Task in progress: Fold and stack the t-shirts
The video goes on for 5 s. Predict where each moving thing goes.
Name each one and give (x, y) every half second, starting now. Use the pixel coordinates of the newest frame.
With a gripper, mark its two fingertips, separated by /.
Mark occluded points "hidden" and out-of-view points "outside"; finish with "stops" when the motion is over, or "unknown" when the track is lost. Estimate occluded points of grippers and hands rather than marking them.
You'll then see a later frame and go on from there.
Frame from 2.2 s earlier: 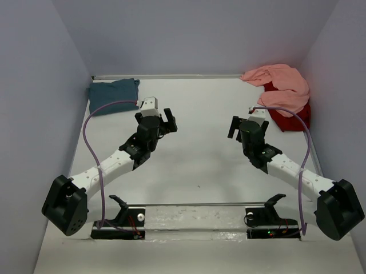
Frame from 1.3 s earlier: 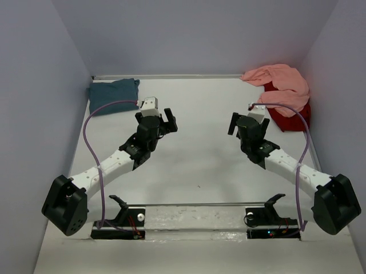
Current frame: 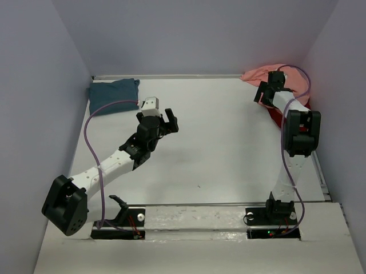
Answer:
pink t-shirt: (282, 87) (282, 87) (282, 88) (257, 97) (209, 115) (192, 177) (184, 205) (184, 205) (184, 205) (184, 204) (184, 202)
robot's left gripper: (157, 120)/(175, 118) (157, 120)/(175, 118) (157, 120)/(175, 118) (154, 120)/(173, 117) (132, 125)/(149, 116) (130, 127)/(147, 117) (131, 128)/(149, 119) (133, 128)/(151, 120) stops
robot's right gripper: (260, 101)/(276, 105) (262, 98)/(277, 102) (271, 102)/(271, 102) (251, 92)/(251, 92) (203, 96)/(203, 96) (228, 83)/(235, 81) (219, 118)/(238, 117) (214, 153)/(228, 154) (206, 155)/(217, 157) (208, 157)/(208, 157) (204, 135)/(204, 135)

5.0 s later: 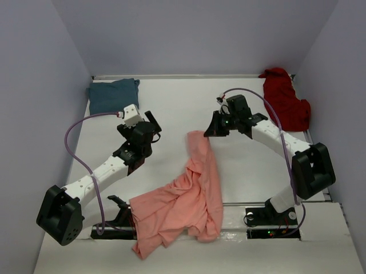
pink t-shirt: (184, 202) (189, 187) (195, 171) (201, 161) (204, 157) stops
robot's left gripper: (134, 128)/(151, 119) (139, 127)/(157, 120) (151, 127)/(168, 122) (163, 145)/(180, 144) (172, 161)/(187, 161) (163, 174)/(179, 173) (157, 177)/(173, 175) (159, 180)/(171, 178) stops
robot's right gripper: (204, 135)/(204, 135) (215, 113)/(215, 113) (228, 110)/(228, 110) (233, 104)/(233, 104) (236, 100)/(236, 100) stops

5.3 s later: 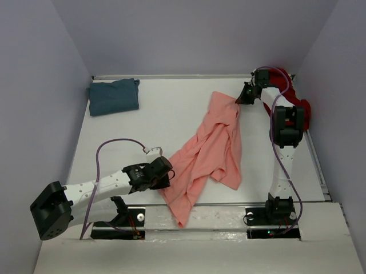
pink t-shirt: (204, 155) (204, 155) (204, 154) (205, 146) (203, 128) (204, 120) (191, 126) (192, 154) (196, 188) (195, 186) (193, 177)
robot's left gripper: (162, 183)/(169, 182) (165, 183)/(165, 183) (165, 170)/(165, 170) (161, 145)/(161, 145) (140, 125)/(140, 125) (138, 109)/(138, 109) (126, 98)/(126, 98) (102, 108)/(102, 108) (90, 125)/(90, 125) (142, 123)/(142, 123) (145, 115)/(145, 115)
robot's right gripper: (237, 102)/(237, 102) (237, 102)/(237, 102) (236, 98)/(236, 98) (241, 79)/(241, 79) (250, 71)/(250, 71) (262, 68)/(262, 68) (264, 88)/(264, 88) (279, 138)/(279, 138) (290, 162)/(290, 162) (243, 138)/(243, 138) (233, 130)/(233, 130)

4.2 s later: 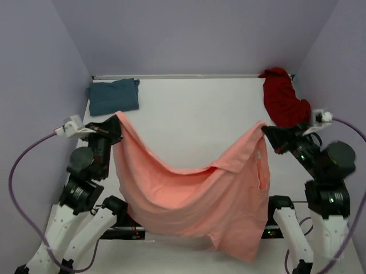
pink t-shirt: (196, 191) (194, 182) (194, 172) (194, 164) stops
robot's left gripper: (118, 114)/(118, 114) (146, 122)/(146, 122) (141, 115)/(141, 115) stops
robot's right gripper: (266, 124)/(266, 124) (238, 136)/(238, 136) (235, 124)/(235, 124) (237, 113)/(241, 116) (234, 115)/(240, 118) (236, 120)/(243, 123) (240, 120)/(247, 123) stops

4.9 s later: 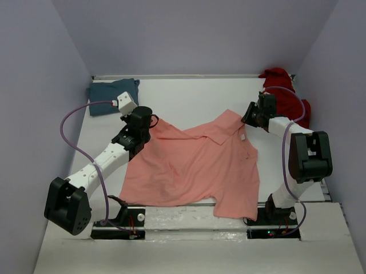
robot's right gripper: (243, 120)/(246, 121) (244, 120)/(245, 121) (245, 121)/(245, 121) (243, 111)/(243, 111) (240, 116)/(241, 116) (240, 116)/(241, 117) (240, 116)/(242, 116) (241, 115)/(242, 115) (241, 115)/(241, 115) (244, 85)/(244, 85) (243, 98)/(243, 98)

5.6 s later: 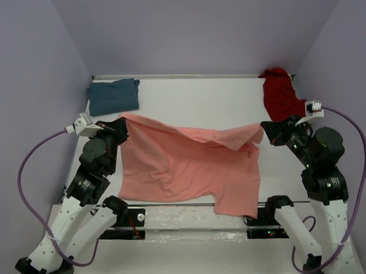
pink t-shirt: (191, 163) (186, 184) (190, 196) (191, 182) (185, 169) (183, 121) (187, 115) (189, 168) (179, 212) (187, 136) (200, 104)
robot's left gripper: (123, 117)/(123, 117) (84, 145)/(84, 145) (95, 139)/(95, 139) (131, 130)/(131, 130) (142, 115)/(142, 115) (125, 84)/(125, 84) (83, 67)/(83, 67) outside (67, 107)/(67, 107) (99, 90)/(99, 90) (97, 96)/(97, 96)
robot's right gripper: (262, 120)/(262, 120) (305, 176)/(305, 176) (312, 168)/(312, 168) (263, 121)/(263, 121) (241, 105)/(241, 105) (244, 76)/(244, 76) (300, 52)/(300, 52) outside (296, 88)/(296, 88) (267, 72)/(267, 72) (289, 47)/(289, 47)

